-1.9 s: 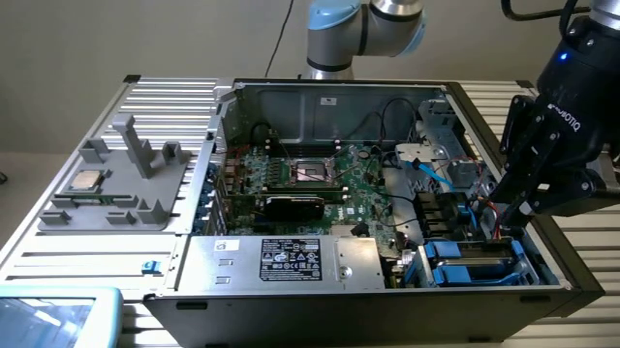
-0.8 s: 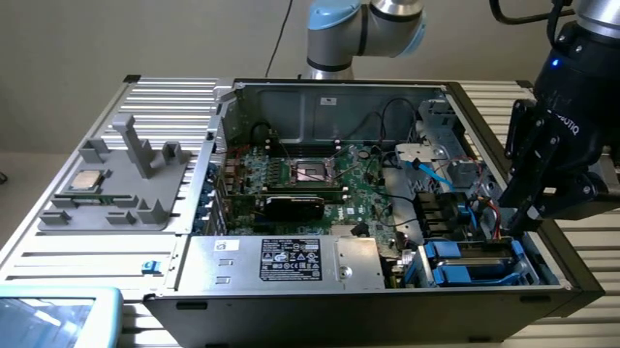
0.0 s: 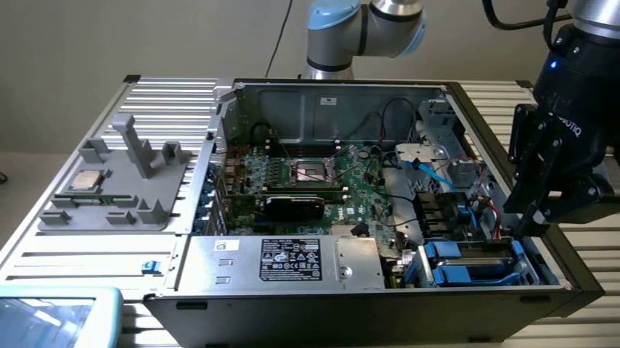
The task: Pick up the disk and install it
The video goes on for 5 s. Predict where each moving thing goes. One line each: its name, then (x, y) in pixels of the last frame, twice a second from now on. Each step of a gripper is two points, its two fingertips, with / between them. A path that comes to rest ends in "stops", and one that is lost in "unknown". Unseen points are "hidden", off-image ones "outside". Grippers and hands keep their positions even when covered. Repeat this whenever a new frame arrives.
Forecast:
gripper: (528, 234)/(516, 213) (535, 240)/(522, 220) (526, 241)/(514, 220) (510, 240)/(500, 220) (499, 238)/(489, 218) (495, 233)/(485, 214) (484, 220)/(475, 202) (482, 221)/(474, 203) (478, 226)/(470, 208) (473, 226)/(466, 209) (473, 226)/(465, 209)

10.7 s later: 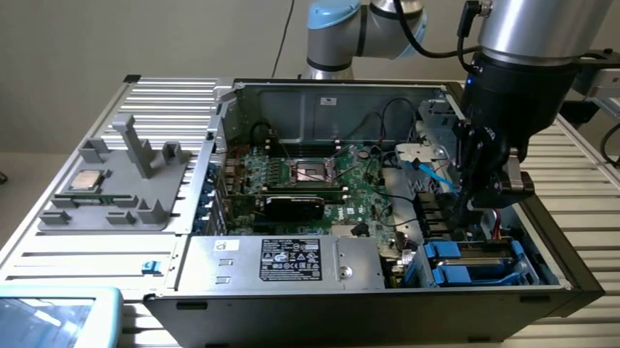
gripper: (465, 222)/(463, 218) (462, 220)/(460, 217) (462, 220)/(460, 216) (464, 220)/(462, 216) (468, 222)/(466, 218) (482, 229)/(480, 225) (488, 236)/(486, 232) (486, 238)/(484, 234) stops

